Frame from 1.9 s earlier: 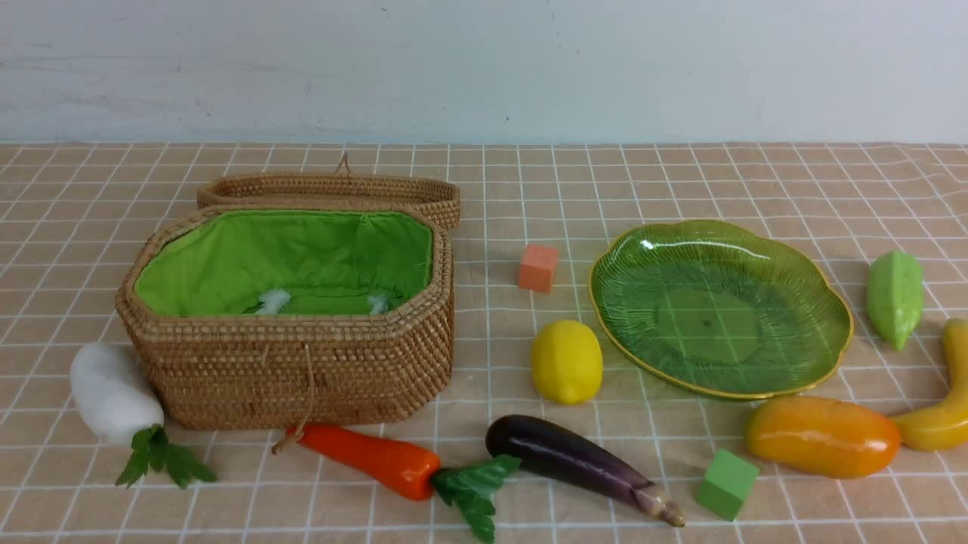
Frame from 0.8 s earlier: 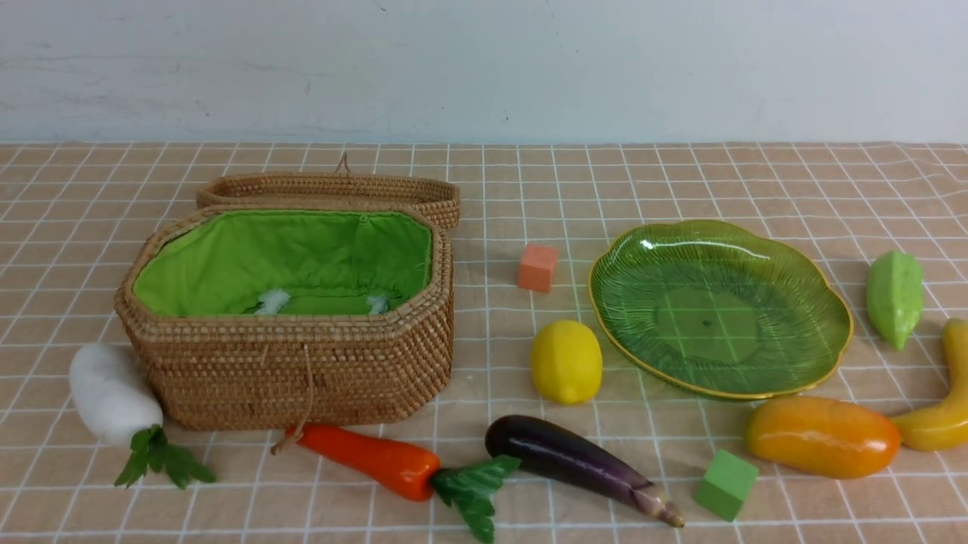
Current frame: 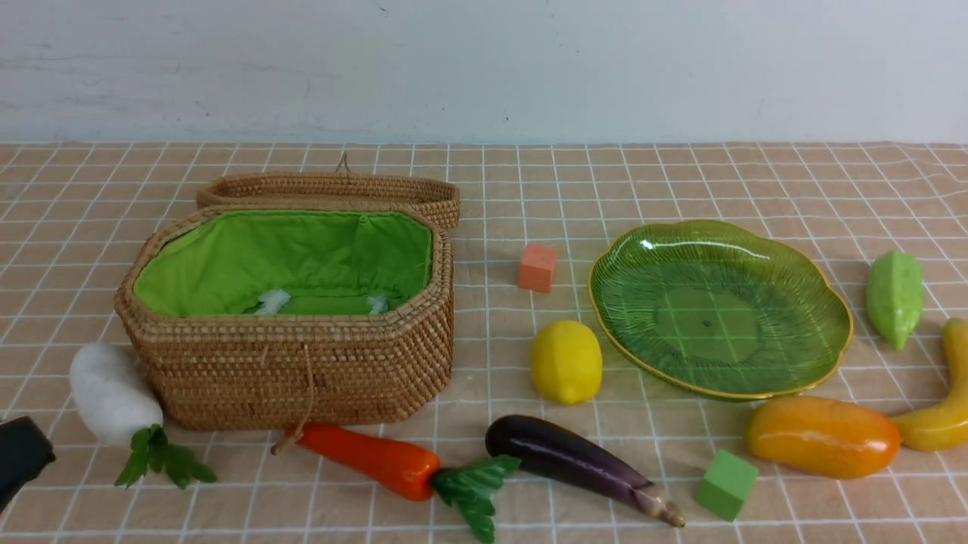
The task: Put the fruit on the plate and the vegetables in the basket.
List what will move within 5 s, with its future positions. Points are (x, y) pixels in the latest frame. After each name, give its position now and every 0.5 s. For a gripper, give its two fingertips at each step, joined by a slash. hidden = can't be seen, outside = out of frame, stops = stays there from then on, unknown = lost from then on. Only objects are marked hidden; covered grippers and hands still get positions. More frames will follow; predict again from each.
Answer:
white radish with green leaves: (124, 406) (124, 406) (124, 406) (124, 406) (106, 406) (83, 413) (69, 422) (146, 326) (283, 159) (292, 203) (301, 224)
robot's left gripper: (27, 443)/(27, 442) (102, 537)/(102, 537) (14, 415)/(14, 415) (25, 392)/(56, 374) (44, 421)/(116, 369) (26, 387)/(99, 354) (47, 431)/(111, 409) (11, 270)/(86, 272) (256, 151)/(285, 203) (263, 185)/(277, 239) (254, 180)/(294, 241)

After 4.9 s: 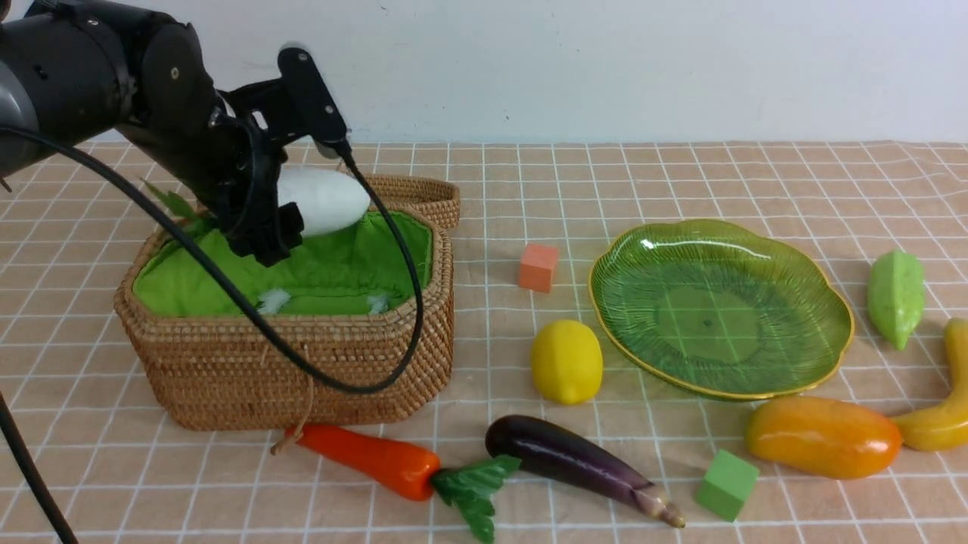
white radish with green leaves: (296, 204) (321, 302) hidden hidden hidden (321, 302) (321, 302) (321, 302) (321, 302) hidden hidden
orange carrot with green leaves: (399, 465) (399, 465) (399, 465) (382, 481) (378, 433) (300, 266) hidden hidden hidden hidden hidden
purple eggplant: (578, 462) (578, 462) (578, 462) (578, 462) (578, 462) (578, 462) (578, 462) (578, 462) (593, 448) (669, 376) (732, 324)
robot's left gripper: (262, 182)/(290, 241) (340, 235)/(357, 260) (419, 475)/(416, 534) (415, 450)/(396, 518) (412, 434)/(413, 491) (303, 192)/(321, 241) (292, 230)/(337, 294) (561, 465)/(564, 475) (630, 457)/(631, 522) (637, 470)/(640, 508) (803, 284)/(816, 323)

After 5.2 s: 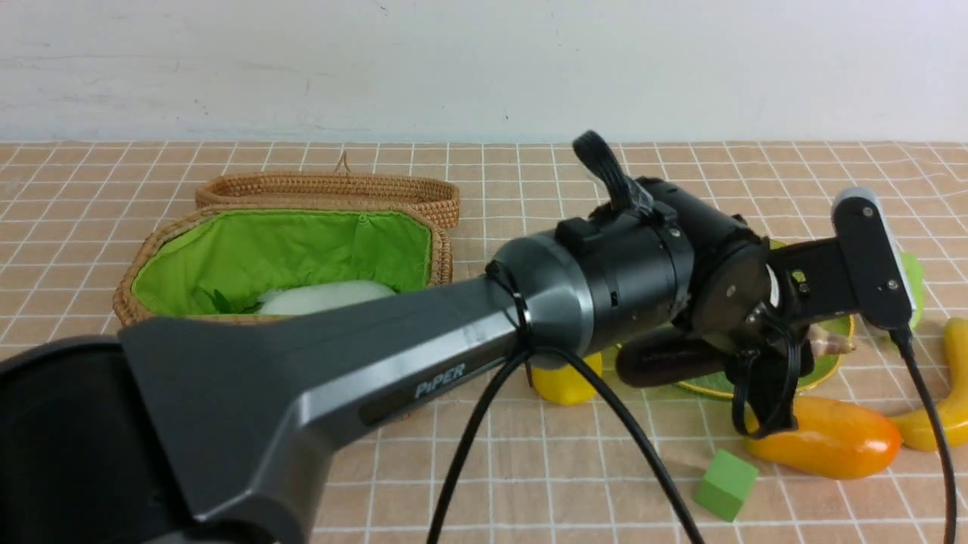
purple eggplant: (721, 354) (409, 268) hidden hidden hidden hidden hidden hidden hidden hidden hidden
yellow lemon: (567, 363) (567, 363) (567, 363) (567, 363) (567, 363) (538, 370) (551, 345) (618, 329) (685, 314) (712, 308) (712, 308)
robot's left gripper: (780, 320)/(790, 358) (416, 177)/(429, 212) (315, 200)/(345, 258) (537, 301)/(582, 320) (552, 312)/(612, 339) (522, 341)/(577, 364) (530, 319)/(588, 341) (696, 243)/(752, 267) (687, 204)/(759, 224) outside (250, 475)/(250, 476)
robot's right gripper: outside outside outside outside outside outside outside outside outside (911, 356)/(934, 351) (887, 421)/(917, 392)

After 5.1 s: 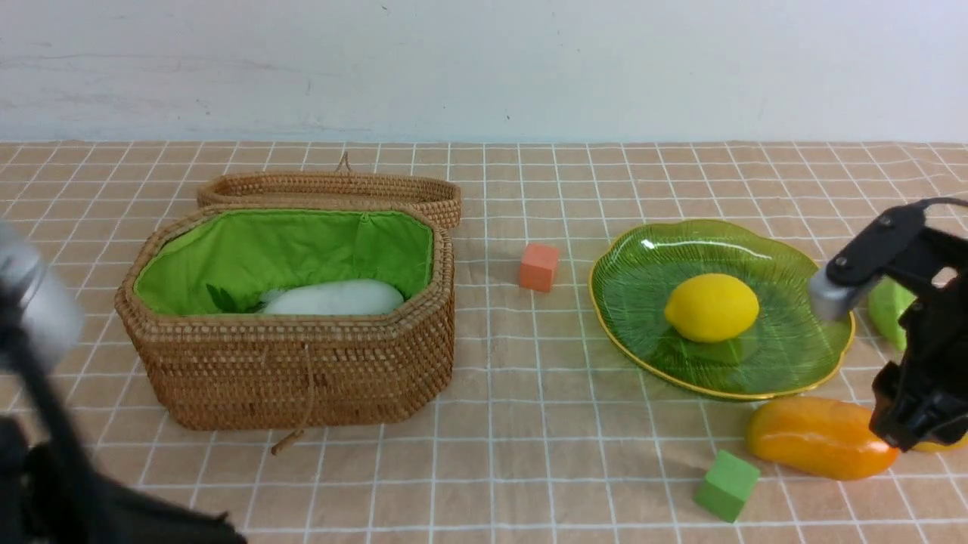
yellow lemon: (712, 308) (713, 310) (712, 311) (715, 310) (711, 308) (694, 302) (689, 296) (692, 295) (687, 295) (691, 293) (677, 287)
orange mango: (823, 437) (826, 437) (830, 437) (849, 404) (795, 319) (778, 303) (773, 304) (771, 309) (774, 310) (774, 310) (790, 306)
yellow banana: (945, 405) (945, 405) (945, 405) (945, 405) (945, 405) (945, 405) (945, 405) (945, 405) (948, 306) (794, 308) (738, 308)
robot's left gripper: (227, 542)/(227, 542) outside outside outside outside outside (215, 512)/(215, 512) (215, 512)/(215, 512) (215, 512)/(216, 512) (214, 527)/(215, 528) (212, 532)/(213, 534)
robot's right gripper: (881, 437)/(911, 398) (828, 471)/(844, 402) (826, 485)/(838, 423) (843, 466)/(871, 407) (751, 318)/(818, 324) (792, 272)/(874, 284) (907, 305)/outside (924, 407)/outside (955, 330)/outside (768, 308)/(800, 330) (745, 272)/(808, 314)

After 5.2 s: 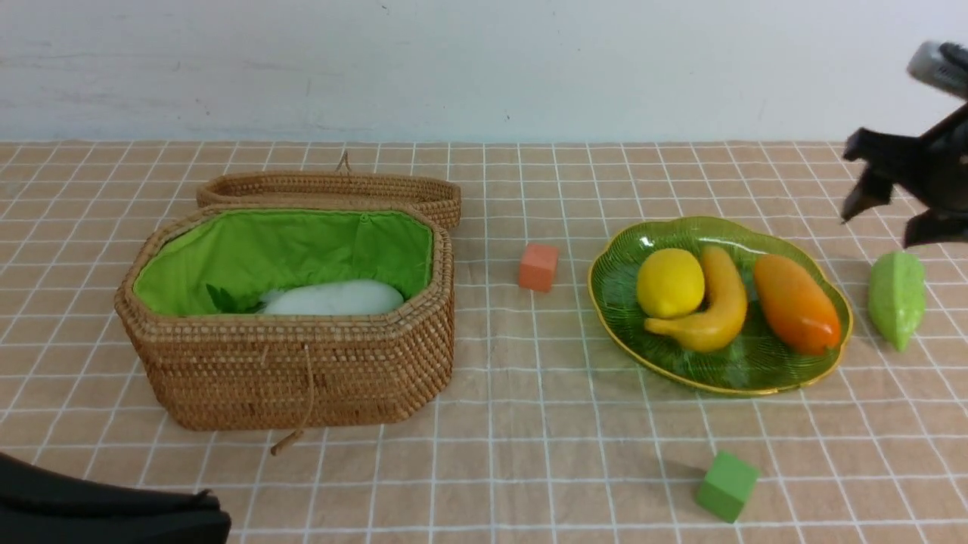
green ridged gourd: (895, 298) (907, 294) (818, 257) (392, 142) (305, 233) (265, 275) stops
robot's left gripper: (214, 525)/(215, 527) (227, 474)/(228, 475) (126, 381)/(127, 382) outside outside (64, 511)/(67, 514) outside outside outside outside (40, 531)/(40, 531)
robot's right gripper: (851, 214)/(907, 237) (873, 282)/(928, 304) (863, 223)/(912, 237) (309, 169)/(350, 147) (350, 180)/(404, 167) (768, 264)/(770, 263) outside outside outside stops

